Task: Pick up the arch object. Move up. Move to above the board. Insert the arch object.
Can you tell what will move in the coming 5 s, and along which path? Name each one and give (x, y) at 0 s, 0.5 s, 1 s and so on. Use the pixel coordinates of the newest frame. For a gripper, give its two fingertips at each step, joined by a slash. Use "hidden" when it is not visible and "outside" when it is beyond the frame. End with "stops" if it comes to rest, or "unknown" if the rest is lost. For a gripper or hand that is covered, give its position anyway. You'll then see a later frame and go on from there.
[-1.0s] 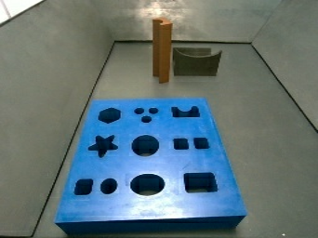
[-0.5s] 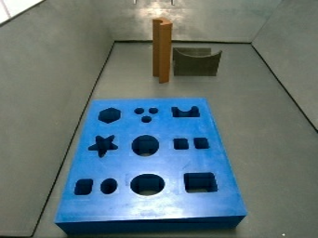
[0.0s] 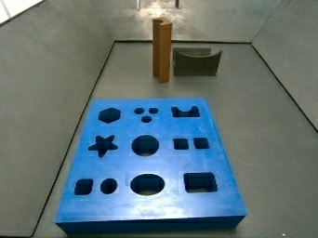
brown arch peg: (162, 50) (162, 50) (160, 50) (159, 50) (160, 49) (161, 37) (163, 22) (166, 11) (163, 6) (155, 8) (149, 16)
gripper: (177, 9)/(142, 11) (181, 25)/(148, 28) (169, 37)/(155, 38) (170, 35)/(155, 36) (169, 35)/(154, 36) (170, 17)/(155, 19) outside outside outside outside outside

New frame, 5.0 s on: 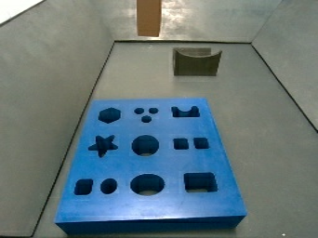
brown arch peg: (149, 16) (158, 16) (159, 20) (173, 28) (177, 35) (183, 42) (188, 54) (190, 61) (191, 67) (191, 73) (188, 81)
gripper: outside outside outside outside outside (189, 24)/(184, 16) (195, 35)/(191, 26) (196, 53)/(191, 44) (198, 58)/(193, 48) (199, 59)/(194, 50) (195, 69)/(191, 60)

